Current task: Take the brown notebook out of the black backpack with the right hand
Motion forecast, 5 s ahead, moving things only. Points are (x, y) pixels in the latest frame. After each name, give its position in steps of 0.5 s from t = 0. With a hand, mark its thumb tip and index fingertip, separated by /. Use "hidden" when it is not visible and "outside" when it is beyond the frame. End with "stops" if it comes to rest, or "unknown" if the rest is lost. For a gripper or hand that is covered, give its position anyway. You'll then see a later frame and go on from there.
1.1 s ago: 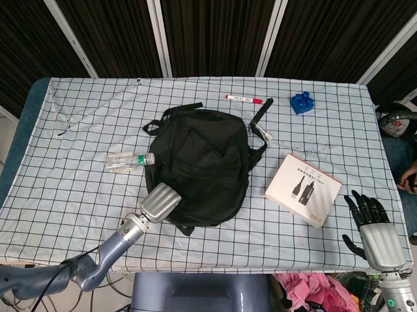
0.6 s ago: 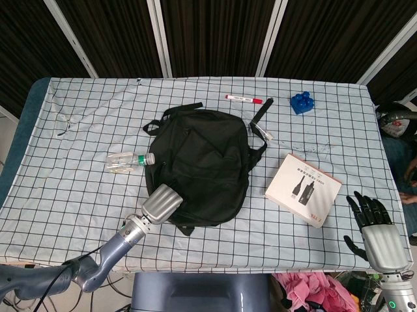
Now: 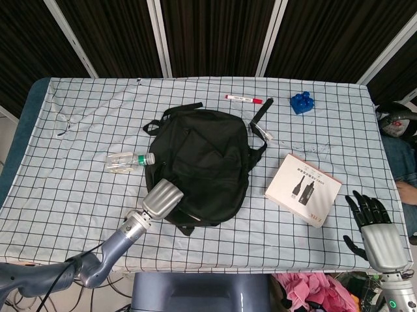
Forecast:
left robot hand: (186, 193)/(191, 182) (177, 170)/(178, 160) (163, 138)/(162, 128) (165, 136)/(164, 126) (168, 135)/(168, 126) (169, 134)/(170, 123) (169, 133)/(170, 123) (169, 133)/(169, 123) (166, 133)/(166, 122) stops
right robot hand: (344, 236)/(345, 196) (321, 243)/(314, 201) (277, 231)/(257, 194) (229, 224)/(204, 192) (215, 216)/(193, 189) (207, 212)/(186, 188) (201, 210)/(180, 193) (198, 206)/(180, 192) (197, 203)/(187, 191) (197, 200)/(194, 191) (208, 194)/(204, 185)

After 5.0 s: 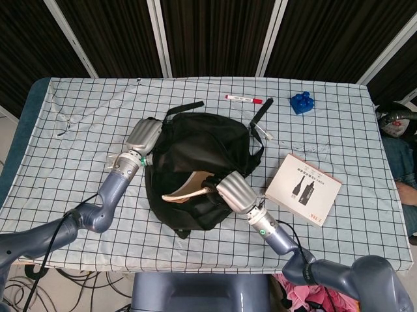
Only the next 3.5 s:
brown spiral notebook: (197, 185) (233, 177) (290, 145) (299, 124) (255, 128) (222, 156) (224, 177) (223, 176)
left robot hand: (164, 133)/(164, 123) (170, 140)/(172, 129) (172, 152)/(178, 135) (155, 174)/(168, 143) (122, 185)/(136, 143) (111, 176)/(120, 133) (105, 175)/(112, 132) (94, 177)/(101, 134)
right robot hand: (208, 194)/(204, 185) (254, 180)/(255, 169) (312, 150)/(314, 138) (318, 127)/(320, 114) (270, 128)/(270, 117) (226, 161)/(218, 145) (252, 186)/(239, 153) (309, 183)/(301, 142)

